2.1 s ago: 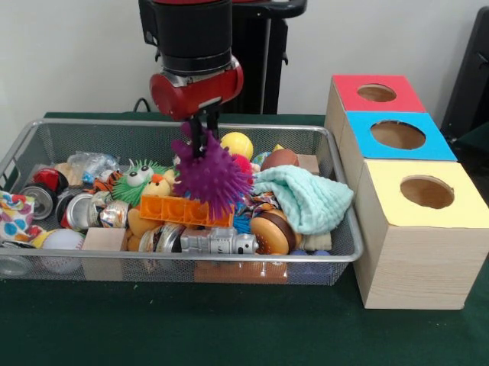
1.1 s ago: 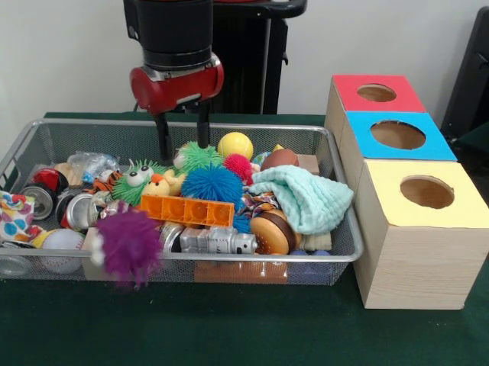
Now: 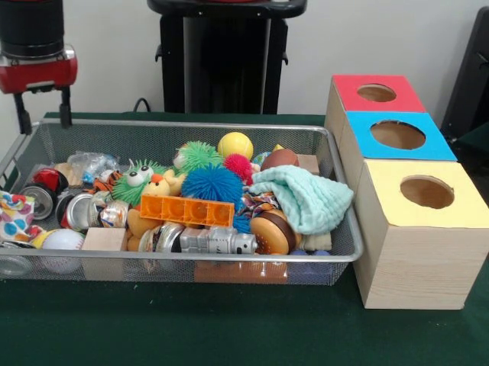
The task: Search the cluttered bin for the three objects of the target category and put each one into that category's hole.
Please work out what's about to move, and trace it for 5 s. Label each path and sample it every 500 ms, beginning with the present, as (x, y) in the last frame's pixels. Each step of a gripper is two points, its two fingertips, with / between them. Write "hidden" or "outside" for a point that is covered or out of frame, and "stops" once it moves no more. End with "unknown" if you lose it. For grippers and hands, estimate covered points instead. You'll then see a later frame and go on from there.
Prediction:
gripper: (59, 129)/(30, 135) (53, 134)/(27, 141) (75, 147)/(50, 155) (94, 161)/(71, 171) (115, 173)/(96, 183) (123, 174)/(104, 185) (120, 171)/(101, 182) (111, 149)/(92, 160) (105, 142)/(86, 152) (115, 146)/(96, 157) (133, 151)/(116, 163)

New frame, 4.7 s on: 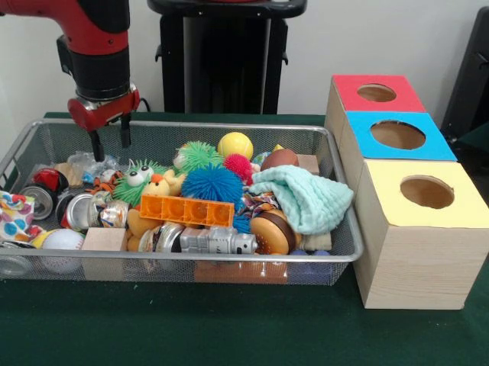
gripper: (123, 149)/(105, 160) (137, 152)/(122, 164) (129, 150)/(115, 162) (112, 147)/(98, 158) (108, 154)/(94, 166) (108, 158)/(94, 169) (105, 160)/(91, 171) (99, 165)/(82, 176) stops

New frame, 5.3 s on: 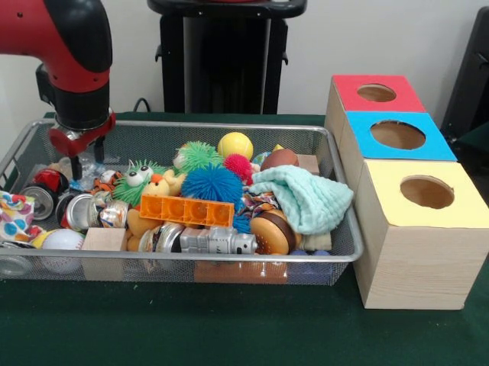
crushed clear plastic bottle: (85, 171) (84, 172) (84, 172) (86, 174) (86, 175) (86, 175) (86, 174) (90, 171) (96, 167) stops
gripper: (96, 166)/(82, 178) (95, 166)/(81, 178) (95, 167)/(81, 179) (91, 168)/(80, 181) (88, 170)/(81, 184) (88, 170)/(82, 184) (89, 168)/(82, 182) (99, 166)/(97, 171) (123, 157)/(123, 157) (135, 155)/(135, 155) (138, 151)/(138, 151)

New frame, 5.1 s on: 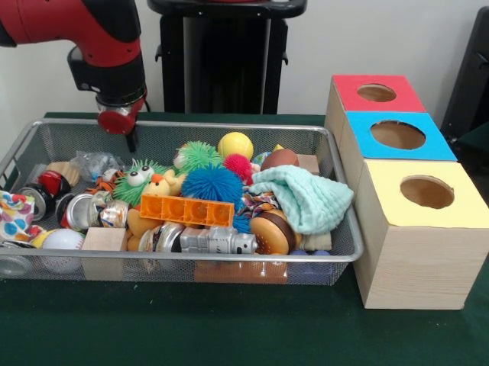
crushed clear plastic bottle: (96, 166) (96, 166) (96, 166) (96, 166) (96, 166) (96, 166) (96, 166) (96, 166) (98, 166) (104, 165) (108, 165)
crushed red and black can: (41, 195) (41, 195) (41, 195) (41, 195) (41, 195) (47, 197) (52, 198) stops
gripper: (136, 146)/(136, 146) (129, 142)/(129, 142) (120, 144)/(120, 144) (87, 153)/(87, 153) (52, 163)/(52, 163) (67, 162)/(53, 177) (71, 158)/(57, 173) (70, 152)/(58, 168) (88, 155)/(77, 171) (99, 157)/(90, 174) (103, 159)/(93, 176)

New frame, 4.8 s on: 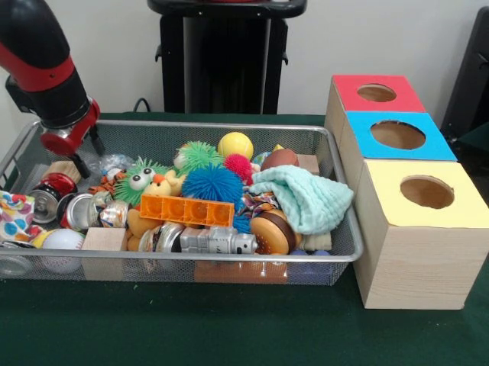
gripper: (102, 159)/(93, 175) (103, 159)/(94, 176) (107, 165)/(98, 182) (108, 165)/(98, 182) (108, 161)/(98, 178) (112, 135)/(102, 153) (112, 131)/(102, 149) (115, 133)/(105, 151) (107, 141)/(96, 158) (101, 147)/(89, 164) (101, 147)/(89, 164)

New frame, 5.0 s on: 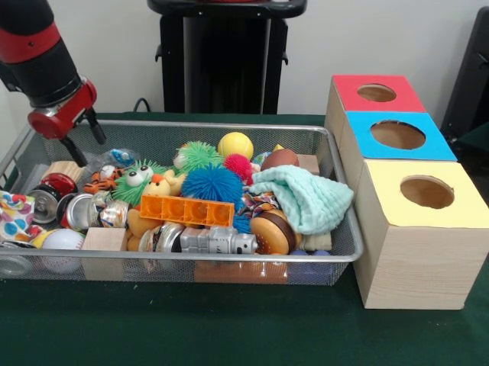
crushed clear plastic bottle: (112, 161) (112, 161) (114, 162) (115, 162) (114, 160) (112, 159) (106, 157) (101, 155) (111, 145) (156, 114) (231, 94)
gripper: (101, 147)/(89, 164) (117, 152)/(105, 169) (133, 156)/(123, 174) (139, 156)/(130, 174) (141, 152)/(132, 170) (131, 155)/(123, 174) (116, 162)/(114, 166) (110, 161)/(109, 163) (119, 153)/(118, 156) (161, 118)/(160, 121) (251, 102)/(249, 105)

